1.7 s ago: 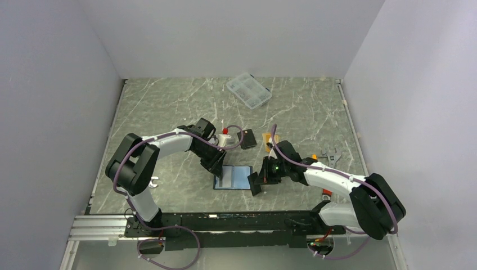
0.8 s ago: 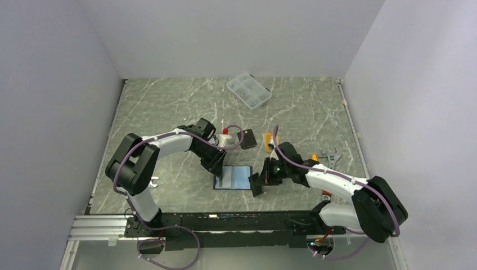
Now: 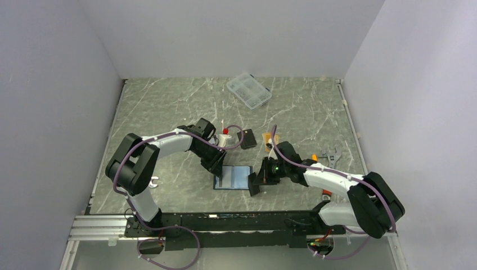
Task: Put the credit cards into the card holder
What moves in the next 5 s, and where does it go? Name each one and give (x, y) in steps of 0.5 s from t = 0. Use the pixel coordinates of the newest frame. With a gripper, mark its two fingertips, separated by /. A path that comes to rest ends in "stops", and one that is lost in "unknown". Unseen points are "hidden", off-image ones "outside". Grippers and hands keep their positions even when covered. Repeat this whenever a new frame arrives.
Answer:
black credit card: (253, 184) (248, 180) (244, 177) (240, 174) (239, 173) (240, 172) (243, 174) (242, 176) (241, 179) (238, 178) (237, 180)
robot's left gripper: (220, 175)/(222, 177) (219, 174)/(222, 176) (213, 167)/(215, 169) (220, 173)/(221, 177) (216, 178)/(216, 183) (217, 180)/(217, 181) (221, 182)/(221, 182) (221, 182)/(221, 183) (221, 182)/(221, 182) (221, 182)/(221, 182) (219, 185)/(219, 186)
robot's right gripper: (254, 183)/(254, 183) (248, 179)/(248, 179) (237, 179)/(238, 179) (238, 172)/(239, 172) (237, 170)/(237, 170) (238, 170)/(238, 170) (244, 171)/(244, 171) (244, 172)/(244, 172) (241, 176)/(242, 177) (238, 176)/(238, 176) (232, 175)/(240, 178)

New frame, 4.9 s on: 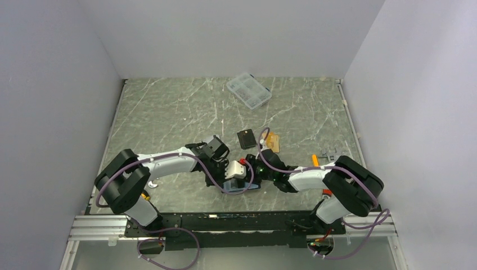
robot's left gripper: (220, 184)/(220, 186) (203, 162)/(204, 166) (196, 159)/(198, 163) (195, 158)/(196, 161) (194, 159)/(195, 161) (194, 155)/(195, 157) (200, 148)/(202, 151) (236, 119)/(242, 135) (230, 110)/(240, 126) (240, 114)/(251, 128) (254, 131)/(263, 139)
robot's right gripper: (233, 176)/(240, 178) (225, 176)/(239, 178) (226, 180)/(244, 180) (224, 183)/(243, 180) (223, 183)/(240, 179) (223, 182)/(237, 179) (227, 158)/(245, 158) (267, 137)/(284, 145) (273, 129)/(289, 140) (277, 130)/(291, 141) (277, 137)/(286, 145)

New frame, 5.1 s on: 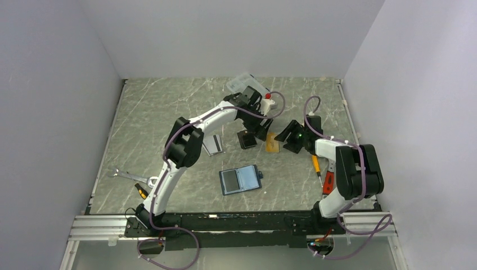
orange credit card: (271, 142) (271, 143) (273, 143) (273, 144) (273, 144) (274, 144) (274, 144) (274, 144) (276, 146) (279, 148) (280, 147)
robot's left gripper: (257, 132)/(266, 140) (260, 133)/(267, 141) (262, 134)/(269, 143) (265, 133)/(272, 144) (268, 134)/(274, 145) (266, 136)/(272, 146) (263, 132)/(270, 141) (263, 132)/(269, 143) (265, 134)/(272, 145) (269, 138)/(275, 149) (260, 133)/(266, 143)
robot's right gripper: (276, 138)/(284, 146) (276, 140)/(281, 146) (276, 143)/(280, 147) (277, 144)/(280, 148) (278, 145)/(282, 150) (280, 146)/(284, 151) (281, 147)/(284, 150) (280, 146)/(283, 150) (280, 146)/(282, 150) (279, 147)/(282, 151) (283, 150)/(284, 151)

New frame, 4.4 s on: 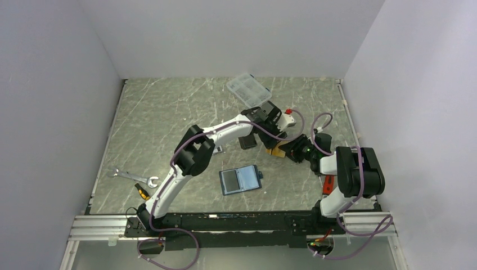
orange credit card: (279, 148) (280, 147) (281, 146) (273, 146) (260, 146) (258, 145) (260, 144) (264, 142) (267, 141) stops
robot's left gripper: (269, 137)/(274, 148) (262, 134)/(268, 144) (257, 132)/(266, 145) (255, 123)/(262, 129) (254, 142)/(257, 142) (254, 137)/(254, 137) (255, 137)/(255, 138) (257, 135)/(257, 135) (259, 135)/(259, 135) (261, 134)/(261, 134) (264, 133)/(263, 133)
robot's right gripper: (279, 147)/(282, 151) (282, 150)/(283, 151) (286, 150)/(286, 150) (278, 139)/(278, 139) (258, 145)/(258, 145) (255, 145)/(255, 145) (259, 144)/(259, 144) (266, 142)/(266, 142) stops

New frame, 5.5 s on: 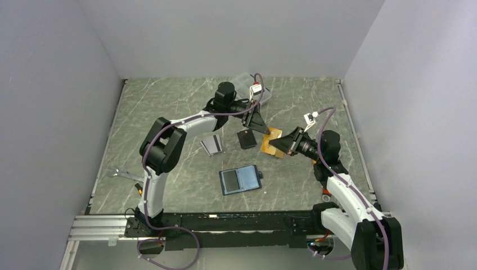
robot's left gripper: (269, 134)/(269, 133) (269, 136)/(269, 135) (265, 143)/(267, 143) (265, 152)/(266, 152) (268, 147)/(268, 147) (265, 144)/(265, 144) (267, 140)/(268, 140) (270, 145)/(271, 144) stops

